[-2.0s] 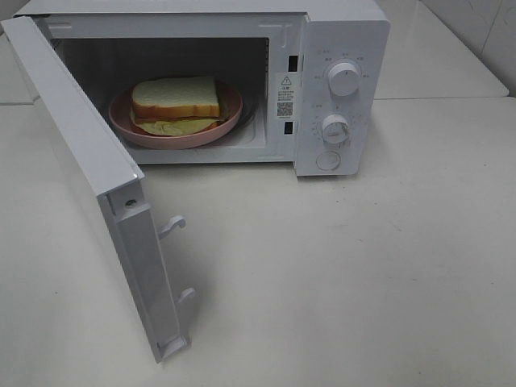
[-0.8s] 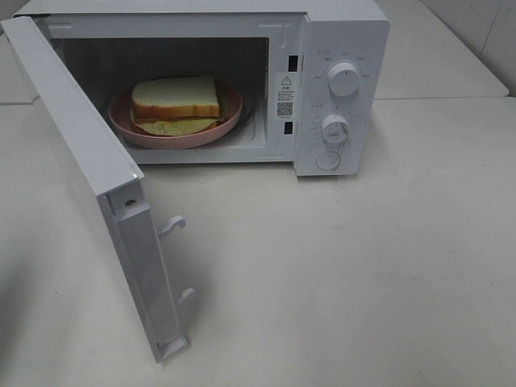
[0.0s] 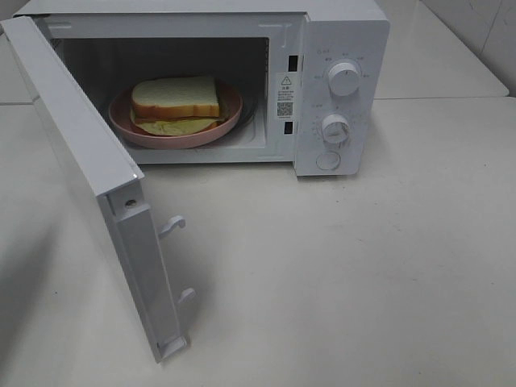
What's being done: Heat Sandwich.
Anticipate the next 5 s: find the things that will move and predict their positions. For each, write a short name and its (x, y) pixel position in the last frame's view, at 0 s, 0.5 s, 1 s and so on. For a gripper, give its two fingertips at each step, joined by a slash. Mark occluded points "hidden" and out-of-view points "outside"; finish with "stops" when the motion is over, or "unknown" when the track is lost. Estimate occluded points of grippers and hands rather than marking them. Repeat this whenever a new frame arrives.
microwave door: (93, 177) (123, 161) (160, 128) (164, 116) (167, 106) (168, 102) stops
left gripper: outside outside (109, 95)/(113, 103) (172, 82)/(176, 89) (230, 75)/(234, 81) (265, 75)/(269, 81) (276, 74)/(280, 80) (287, 73)/(291, 78) (277, 75)/(281, 80) (260, 118)/(264, 123) (182, 129)/(247, 166)

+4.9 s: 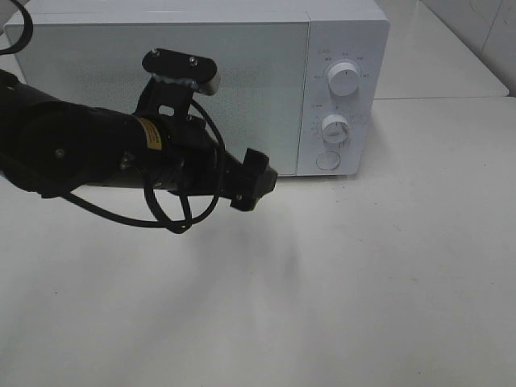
left gripper: (200, 123)/(266, 159) (109, 155)/(172, 196) outside outside outside outside outside outside outside outside outside

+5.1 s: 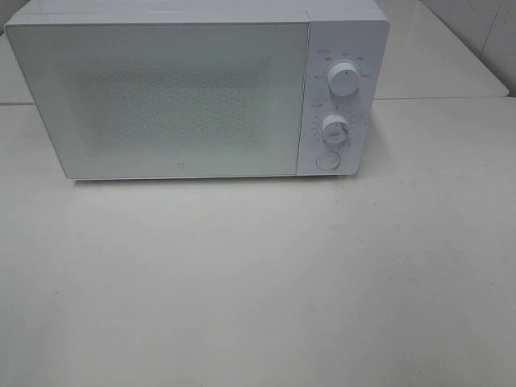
right gripper: outside outside outside (493, 73)/(514, 77) (475, 85)/(510, 90) (443, 109)/(500, 112) (400, 128)/(470, 130) (345, 133)/(408, 134) (314, 130)/(374, 131) (303, 128)/(362, 129) (316, 129)/(351, 129)

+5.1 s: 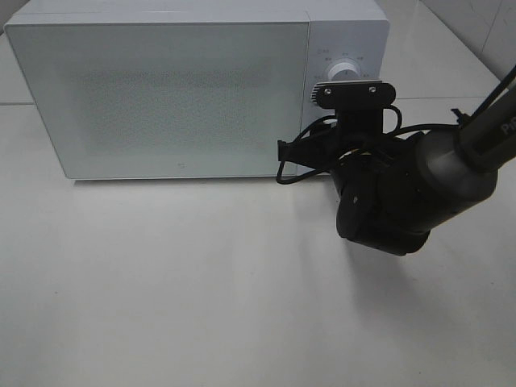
right gripper: (322, 130)/(347, 130) (322, 129)/(347, 131) (324, 123)/(345, 135) (326, 119)/(343, 139) (330, 118)/(339, 140) (334, 116)/(335, 142) (330, 113)/(329, 149) (325, 111)/(322, 157) (323, 113)/(323, 165) (321, 117)/(326, 173) (299, 146)/(326, 198)

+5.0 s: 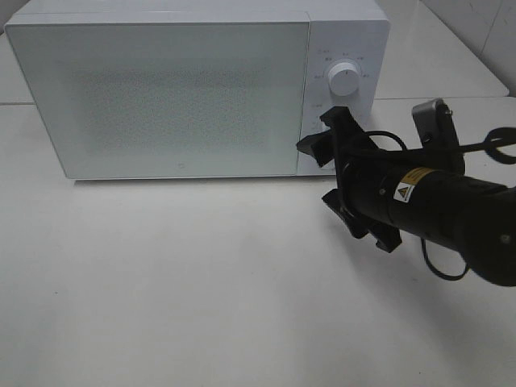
right gripper: (299, 146)/(326, 198) (337, 207)/(398, 231) (401, 245)/(456, 257) outside outside outside outside outside outside outside (476, 97)/(514, 101)

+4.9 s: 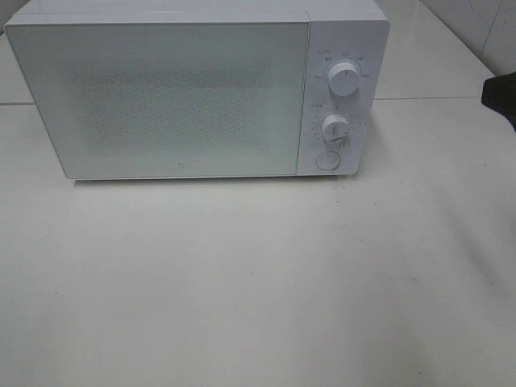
right gripper: (484, 91)/(514, 97) (447, 123)/(510, 117) (433, 157)/(502, 153) (398, 181)/(468, 177) (365, 191)/(434, 188) (339, 187)/(407, 187) (339, 179)/(402, 190) (352, 163)/(396, 199) (363, 161)/(375, 207) (363, 176)/(363, 198) (356, 188)/(356, 195)

